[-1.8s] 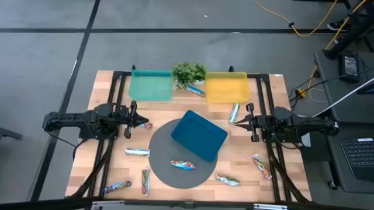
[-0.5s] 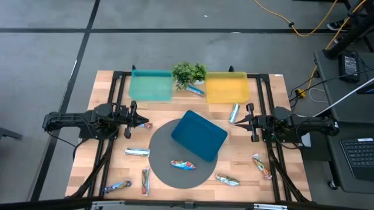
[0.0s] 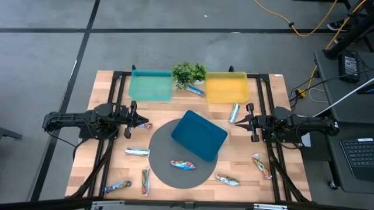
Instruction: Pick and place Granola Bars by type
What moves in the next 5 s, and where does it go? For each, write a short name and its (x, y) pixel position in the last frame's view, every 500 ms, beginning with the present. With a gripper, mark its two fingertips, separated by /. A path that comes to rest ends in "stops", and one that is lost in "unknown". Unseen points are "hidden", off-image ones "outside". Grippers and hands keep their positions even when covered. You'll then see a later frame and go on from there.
robot's left gripper: (149, 121)/(149, 121) (149, 121)/(149, 121) (149, 121)/(149, 121) (149, 120)/(149, 121) (148, 114)/(148, 114) (144, 104)/(144, 104) (152, 93)/(152, 93) (160, 102)/(160, 102) (146, 113)/(147, 114) (146, 111)/(147, 117) (144, 107)/(148, 115)
robot's right gripper: (235, 125)/(235, 124) (235, 125)/(235, 124) (235, 124)/(235, 123) (235, 124)/(235, 123) (235, 113)/(235, 112) (242, 110)/(242, 109) (243, 107)/(243, 105) (237, 106)/(237, 105) stops

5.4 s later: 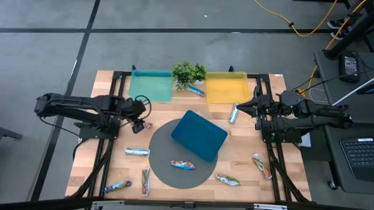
purple and brown granola bar: (141, 124) (141, 124) hidden hidden hidden (175, 103) (166, 76) (158, 64) (154, 66) (152, 70) (151, 73)
robot's left gripper: (141, 115)/(145, 123) (142, 118)/(146, 124) (144, 120)/(148, 127) (146, 122)/(147, 124) (164, 119)/(164, 120) (178, 101)/(178, 102) (168, 74)/(169, 74) (159, 60)/(159, 61) (159, 66)/(160, 67) (159, 72)/(160, 72) (156, 77)/(156, 78)

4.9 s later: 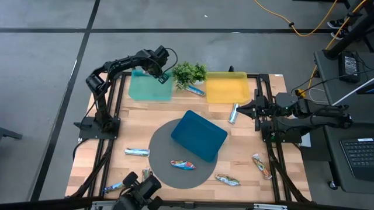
purple and brown granola bar: (151, 72) (151, 79) (150, 86) stops
robot's left gripper: (157, 75)/(157, 75) (155, 82)/(156, 83) (154, 81)/(157, 83) (160, 75)/(162, 78) (164, 71)/(166, 75) (166, 75)/(168, 78) stops
robot's right gripper: (236, 111)/(236, 109) (236, 110)/(236, 108) (236, 110)/(236, 109) (236, 113)/(236, 112) (233, 111)/(238, 109) (229, 113)/(239, 111) (230, 117)/(239, 114) (229, 117)/(237, 115) (232, 121)/(234, 119) (238, 120)/(240, 119) (231, 114)/(231, 112)

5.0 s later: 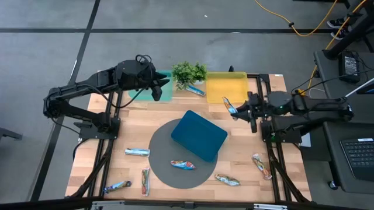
silver and light blue granola bar: (230, 109) (232, 102) (246, 75) (240, 77) (234, 80) (231, 85) (230, 85) (227, 88) (225, 91) stops
robot's left gripper: (167, 77)/(170, 81) (168, 78)/(170, 82) (168, 77)/(171, 80) (169, 76)/(171, 80) (170, 76)/(172, 80) (170, 76)/(172, 80) (172, 77)/(175, 80) (177, 80)/(179, 84) (178, 77)/(180, 81) (194, 88)/(196, 92) (195, 86)/(196, 90)
robot's right gripper: (231, 114)/(231, 112) (232, 108)/(232, 106) (245, 81)/(247, 79) (241, 75)/(243, 74) (234, 85)/(236, 84) (232, 87)/(234, 86) (231, 92)/(232, 90) (229, 88)/(233, 84) (231, 79)/(236, 74) (231, 81)/(234, 75) (228, 86)/(230, 79)

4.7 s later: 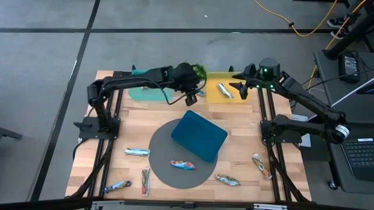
robot's left gripper: (198, 87)/(199, 91) (192, 87)/(193, 91) (181, 69)/(183, 74) (164, 56)/(167, 61) (165, 57)/(168, 62) (170, 61)/(172, 66) stops
robot's right gripper: (229, 84)/(232, 77) (222, 87)/(224, 80) (201, 90)/(203, 83) (199, 95)/(201, 89) (198, 98)/(200, 91) (198, 95)/(200, 89) (198, 94)/(198, 92) (197, 96)/(197, 95) (197, 95)/(199, 91) stops

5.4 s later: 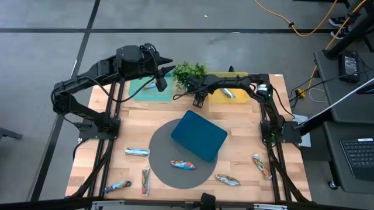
blue granola bar: hidden hidden hidden hidden hidden hidden (191, 94) (186, 94) (189, 93) (201, 87) (215, 87)
robot's right gripper: (200, 97)/(201, 93) (198, 96)/(199, 91) (199, 95)/(201, 86) (200, 94)/(202, 85) (199, 96)/(201, 89) (199, 95)/(200, 93) (195, 93)/(195, 93) (194, 93)/(194, 93) (195, 93)/(195, 92) (205, 89)/(205, 89) (229, 95)/(229, 95)

